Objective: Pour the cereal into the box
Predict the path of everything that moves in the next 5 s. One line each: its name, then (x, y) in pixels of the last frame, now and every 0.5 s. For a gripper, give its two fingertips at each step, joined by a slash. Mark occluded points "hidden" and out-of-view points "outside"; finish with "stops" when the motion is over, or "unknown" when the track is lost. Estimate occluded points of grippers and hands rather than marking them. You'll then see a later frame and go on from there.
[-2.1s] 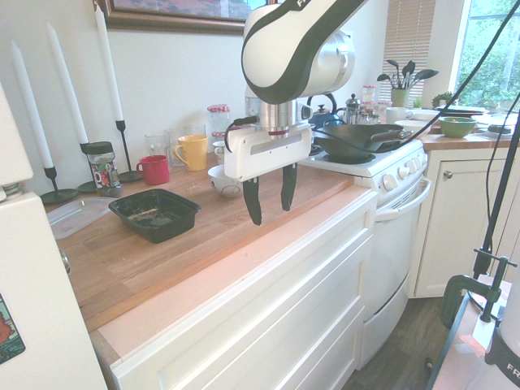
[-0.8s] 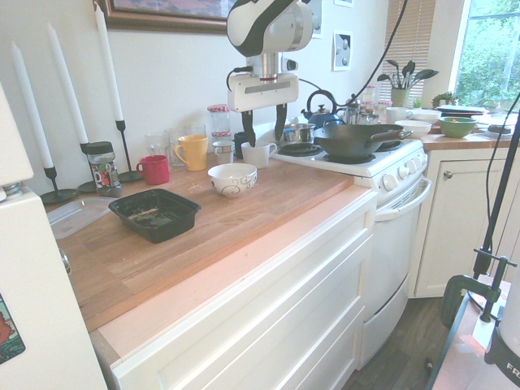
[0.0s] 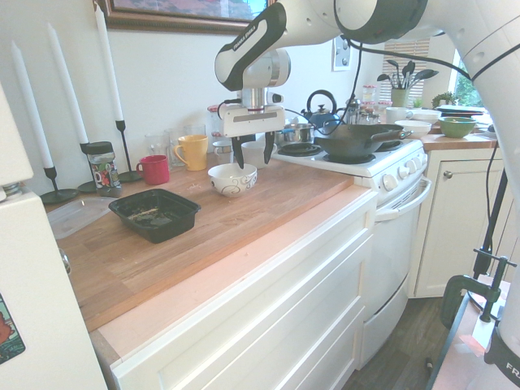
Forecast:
white patterned bowl: (232, 180) (232, 180) (232, 180) (232, 180) (233, 179) (231, 172) (220, 154) (193, 144) (173, 153) (165, 160) (156, 164)
cereal: hidden hidden hidden hidden hidden hidden hidden hidden (173, 163) (166, 171) (157, 177)
robot gripper: (242, 168)/(266, 163) (242, 177)/(266, 175) (245, 182)/(267, 180) (249, 181)/(261, 182) (251, 180)/(257, 182) (249, 172)/(255, 172) (239, 151)/(246, 151) (215, 139)/(222, 136) (194, 144)/(200, 140) (181, 144)/(187, 140) (167, 144)/(172, 139)

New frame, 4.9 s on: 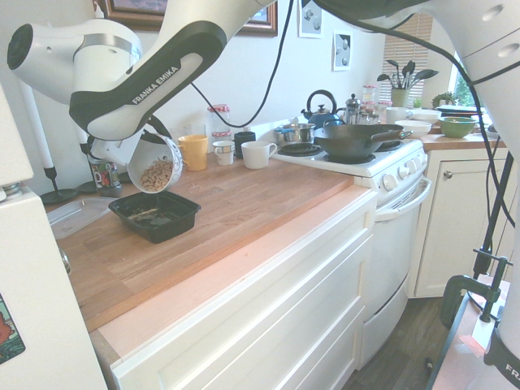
white patterned bowl: (155, 163) (158, 167) (165, 167) (165, 168) (164, 168) (166, 165) (165, 162) (162, 162) (171, 157) (182, 150) (193, 145)
cereal: (157, 175) (158, 184) (161, 199) (160, 205) (159, 208) (159, 213) stops
robot gripper: (167, 143)/(172, 139) (167, 146)/(172, 141) (170, 146)/(175, 141) (169, 146)/(173, 141) (166, 146)/(171, 140) (166, 143)/(170, 138) (162, 140)/(166, 134) (158, 140)/(162, 135) (174, 139)/(179, 134) (194, 138)/(200, 133) (212, 139)/(219, 136)

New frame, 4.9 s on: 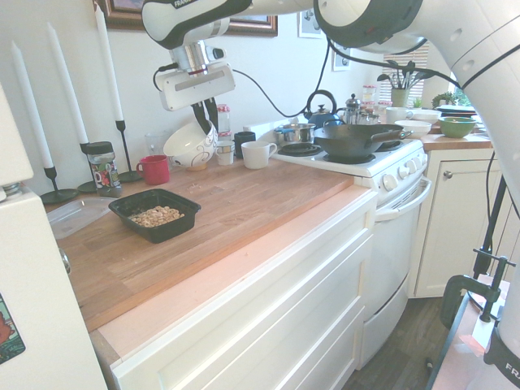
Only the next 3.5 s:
white patterned bowl: (191, 144) (201, 152) (219, 160) (235, 171) (240, 175) stops
robot gripper: (210, 136)/(217, 132) (220, 148)/(227, 149) (237, 159)/(243, 160) (251, 170)/(258, 171) (254, 172)/(262, 173) (250, 169)/(263, 167) (246, 165)/(265, 161) (244, 163)/(266, 158)

